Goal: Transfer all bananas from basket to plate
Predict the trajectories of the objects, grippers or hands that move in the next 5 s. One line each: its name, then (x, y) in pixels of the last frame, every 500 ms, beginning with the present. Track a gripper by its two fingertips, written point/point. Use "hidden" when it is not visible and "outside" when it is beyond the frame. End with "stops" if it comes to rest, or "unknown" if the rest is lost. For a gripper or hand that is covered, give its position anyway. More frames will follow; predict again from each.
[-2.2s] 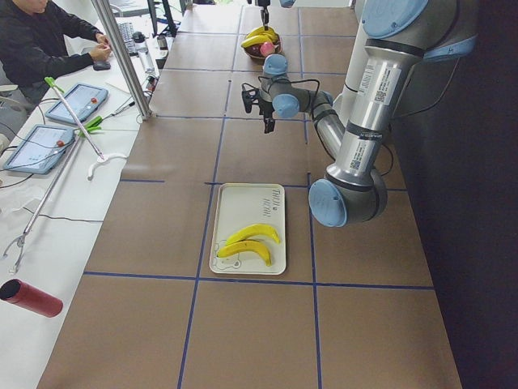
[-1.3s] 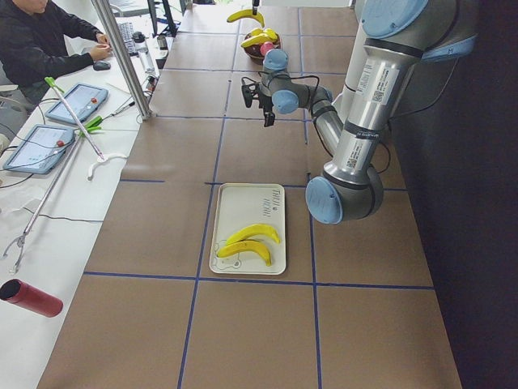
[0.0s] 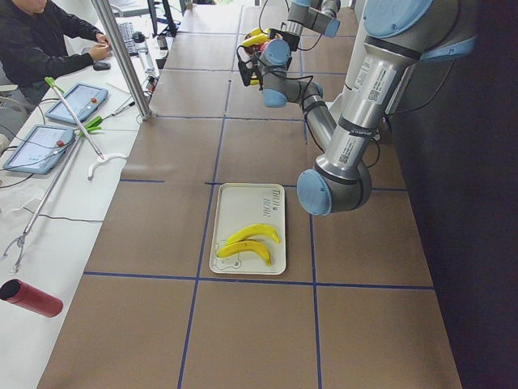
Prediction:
yellow banana: (268, 83) (269, 83) (270, 83) (271, 83) (267, 90) (262, 97) (256, 146) (250, 195) (251, 203) (251, 212) (252, 216)
robot's left gripper: (261, 89)/(255, 69) (260, 86)/(253, 66) (264, 89)/(258, 70) (265, 85)/(261, 74) (263, 83)/(261, 77) (253, 97)/(250, 91) (235, 150)/(234, 144) (241, 200)/(239, 194) (244, 215)/(241, 210) (243, 214)/(237, 202) (238, 195)/(230, 178)
robot's right gripper: (281, 81)/(279, 80) (284, 83)/(283, 82) (285, 82)/(283, 82) (285, 82)/(283, 82) (286, 79)/(283, 79) (287, 71)/(284, 72) (287, 67)/(284, 67) (286, 67)/(283, 67) (286, 67)/(283, 67) (285, 67)/(282, 67) (276, 60)/(275, 58)

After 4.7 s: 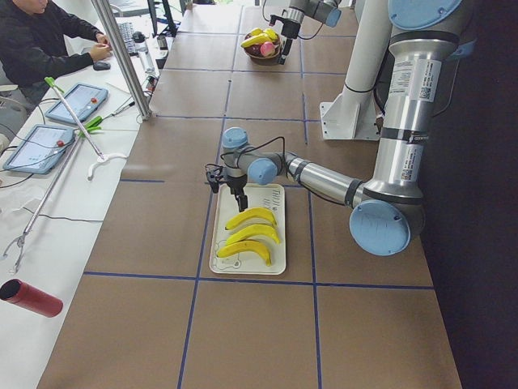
yellow banana: (257, 41) (257, 41) (257, 41) (257, 41) (257, 40) (257, 32) (258, 24) (260, 24) (264, 41) (269, 58) (271, 67)
robot's left gripper: (242, 211)/(235, 195) (235, 171)/(227, 154) (245, 140)/(238, 123) (248, 136)/(241, 118) (250, 134)/(242, 117) (250, 134)/(243, 117) (252, 132)/(244, 115) (253, 132)/(245, 115) (253, 119)/(246, 101) (256, 98)/(249, 78) (261, 85)/(254, 65)
robot's right gripper: (282, 66)/(280, 65) (272, 49)/(272, 46) (265, 36)/(265, 31) (262, 39)/(262, 32) (262, 42)/(262, 34) (262, 43)/(262, 39) (264, 32)/(263, 29) (258, 19)/(257, 17) (252, 34)/(251, 33) (266, 62)/(265, 62) (275, 66)/(273, 66)

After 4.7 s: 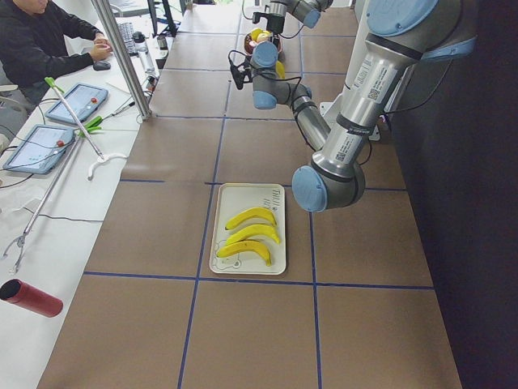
yellow banana: (271, 66) (272, 68) (272, 70) (273, 70) (270, 83) (259, 116) (249, 148) (244, 175) (249, 187) (251, 192) (251, 192)
robot's left gripper: (257, 90)/(250, 70) (262, 81)/(255, 61) (264, 79)/(258, 59) (269, 77)/(264, 63) (267, 73)/(264, 66) (252, 88)/(249, 81) (234, 136)/(232, 130) (234, 185)/(232, 179) (243, 195)/(240, 190) (245, 199)/(237, 184) (223, 209)/(221, 190)
robot's right gripper: (272, 65)/(270, 65) (278, 68)/(276, 68) (281, 70)/(278, 70) (281, 70)/(279, 70) (282, 68)/(278, 68) (286, 55)/(281, 58) (287, 46)/(282, 49) (274, 44)/(272, 43) (265, 39)/(263, 34) (258, 31)/(257, 26) (247, 15)/(245, 7)

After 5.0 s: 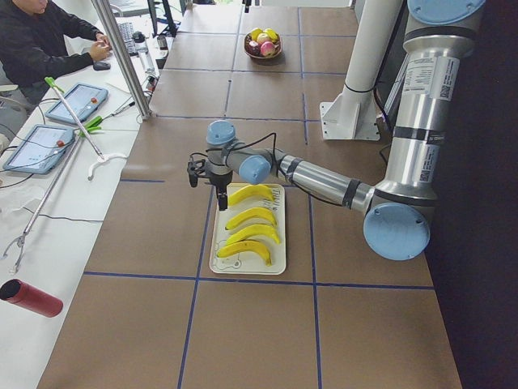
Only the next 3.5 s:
robot's left gripper: (222, 210)/(220, 190) (214, 239)/(214, 214) (227, 263)/(229, 236) (232, 277)/(235, 248) (238, 283)/(241, 253) stops
robot's right gripper: (247, 15)/(245, 7) outside outside outside outside stops

